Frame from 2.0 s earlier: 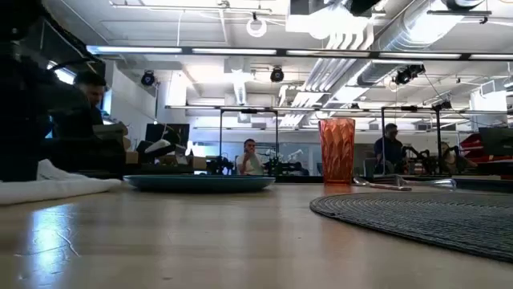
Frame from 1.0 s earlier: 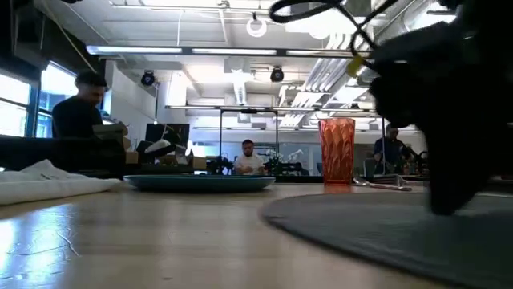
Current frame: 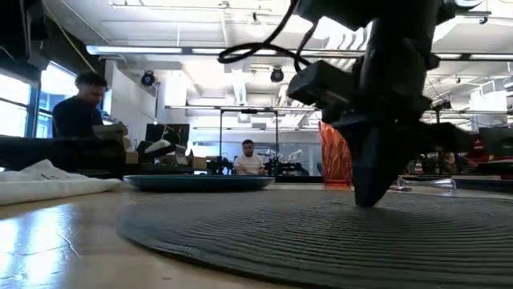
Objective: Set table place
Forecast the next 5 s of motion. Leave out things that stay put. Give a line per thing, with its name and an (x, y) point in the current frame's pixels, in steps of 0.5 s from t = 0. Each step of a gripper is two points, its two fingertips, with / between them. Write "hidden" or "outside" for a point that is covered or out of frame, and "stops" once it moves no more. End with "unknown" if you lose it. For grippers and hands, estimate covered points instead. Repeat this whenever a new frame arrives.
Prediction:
round gray woven placemat: (333, 234) (293, 225) (293, 225) (291, 224) (299, 226) (299, 226) (299, 226) (299, 226) (299, 226) (275, 227) (246, 227)
blue plate: (199, 183) (192, 182) (192, 182) (186, 182) (178, 166) (216, 118) (297, 168) (304, 182) (302, 188) (279, 191) (251, 192)
right gripper: (360, 206)/(369, 206) (267, 129)/(272, 132) (244, 157)/(265, 170) (239, 175)/(254, 186) (251, 156)/(256, 160) (292, 104)/(297, 111) (367, 149)/(375, 154) (378, 168)/(388, 173) (377, 175)/(397, 182) (378, 179)/(398, 184) (380, 182)/(396, 185)

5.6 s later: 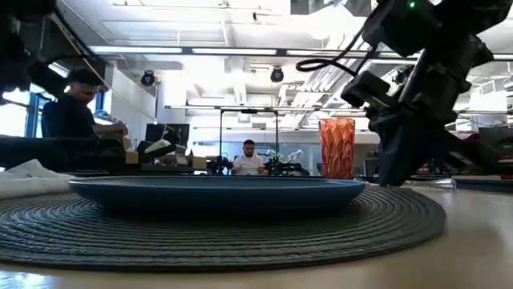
round gray woven placemat: (210, 227) (205, 227) (204, 228) (190, 228) (182, 229) stops
blue plate: (217, 194) (211, 194) (211, 194) (188, 194) (175, 194) stops
orange translucent cup: (337, 151) (337, 151) (337, 151) (337, 151) (337, 151) (337, 151) (346, 154) (359, 158) (358, 161) (357, 163) (351, 165)
silver fork: (427, 184) (427, 184) (427, 184) (427, 184) (427, 184) (428, 184) (441, 171) (459, 153) hidden hidden hidden
left gripper: outside (0, 172)/(3, 172) outside outside (94, 125)/(101, 123) (129, 108)/(135, 106) (143, 100)/(150, 98) (143, 94)/(150, 92) outside outside outside
right gripper: (382, 185)/(394, 186) (380, 181)/(391, 183) (398, 193)/(407, 196) (399, 155)/(406, 158) (400, 142)/(407, 142) (411, 174)/(418, 173) (436, 172)/(442, 172) (431, 137)/(436, 138) (274, 85)/(278, 90) (117, 33)/(121, 42) (27, 65)/(29, 74)

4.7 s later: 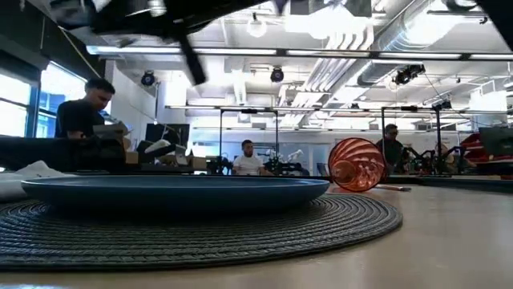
orange translucent cup: (357, 165) (348, 165) (347, 165) (350, 165) (350, 165) (350, 165) (349, 165) (346, 163) (312, 144) (304, 131) (297, 146)
silver fork: hidden hidden (34, 142) (18, 161) (40, 173) (46, 175) stops
left gripper: outside outside outside outside outside (93, 6)/(96, 2) (117, 19)/(116, 8) (130, 31)/(132, 22) (139, 39)/(143, 31) (149, 43)/(153, 35) (149, 44)/(153, 36)
right gripper: (54, 12)/(58, 22) (9, 101)/(10, 108) (0, 125)/(0, 132) (0, 106)/(0, 145) (0, 75)/(0, 117) (208, 52)/(227, 77) (331, 64)/(338, 73) (344, 133)/(355, 151) (327, 126)/(330, 131) (313, 116)/(317, 120) (308, 124)/(315, 128)

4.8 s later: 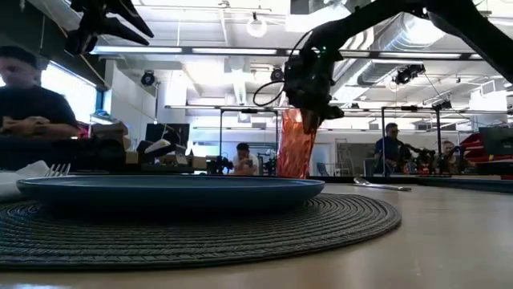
silver spoon: (375, 184) (375, 184) (375, 184) (372, 184) (376, 183) (389, 170) (392, 131) (355, 151) (330, 188) (331, 198) (334, 200)
silver table knife: (386, 187) (386, 187) (386, 187) (382, 187) (393, 187) (438, 189) stops
left gripper: (149, 44)/(153, 37) (148, 43)/(152, 35) (147, 43)/(151, 35) (148, 45)/(152, 37) (150, 48)/(155, 40) (152, 50)/(157, 42) (152, 46)/(156, 38) (143, 37)/(144, 26) (135, 29)/(135, 18) (143, 30)/(144, 19) (160, 34)/(162, 24)
right gripper: (307, 132)/(313, 134) (309, 112)/(319, 119) (369, 120)/(379, 123) (360, 159)/(368, 161) (367, 182)/(373, 183) (389, 170)/(394, 170) (376, 139)/(383, 141) (344, 157)/(349, 159) (322, 172)/(339, 179) (359, 174)/(382, 181) (425, 184)/(444, 182)

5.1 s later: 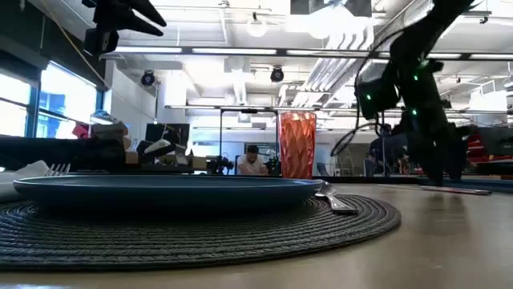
orange translucent cup: (297, 147) (297, 147) (297, 147) (297, 147) (297, 147) (297, 147) (297, 147) (297, 147) (297, 147) (297, 145) (294, 135)
silver table knife: (440, 189) (446, 191) (430, 185) (404, 203) (394, 211) stops
left gripper: (163, 35)/(166, 25) (166, 34)/(169, 24) (159, 22)/(160, 11) (155, 16)/(155, 4) (154, 14)/(153, 2) (157, 17)/(156, 6) (161, 21)/(162, 11) (167, 26)/(168, 15) (168, 25)/(170, 16) (166, 23)/(168, 13) (164, 20)/(165, 9)
right gripper: (438, 186)/(456, 182) (451, 194)/(459, 193) (430, 181)/(438, 181) (391, 185)/(403, 188) (360, 115)/(373, 128) (365, 62)/(376, 80) (390, 52)/(399, 70) (407, 50)/(407, 69) (378, 56)/(379, 71) (305, 78)/(310, 87) (294, 88)/(298, 94)

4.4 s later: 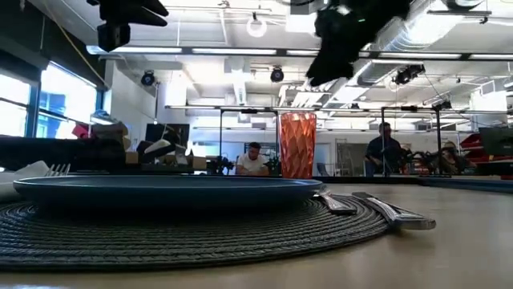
orange translucent cup: (297, 147) (294, 137) (291, 128) (292, 135) stops
left gripper: (167, 24)/(168, 14) (164, 21)/(166, 10) (162, 18)/(163, 6) (162, 16)/(161, 5) (161, 15)/(160, 3) (161, 14)/(160, 3) (161, 14)/(160, 3) (163, 14)/(163, 3) (155, 34)/(155, 25) (144, 59)/(144, 51) (134, 84)/(134, 78)
right gripper: (307, 75)/(313, 86) (296, 86)/(301, 93) (285, 97)/(289, 100) (284, 108)/(288, 111) (274, 83)/(280, 85) outside (417, 12)/(415, 20) (408, 69)/(408, 75) (407, 90)/(408, 96) (408, 99)/(410, 105) (410, 107)/(412, 114)

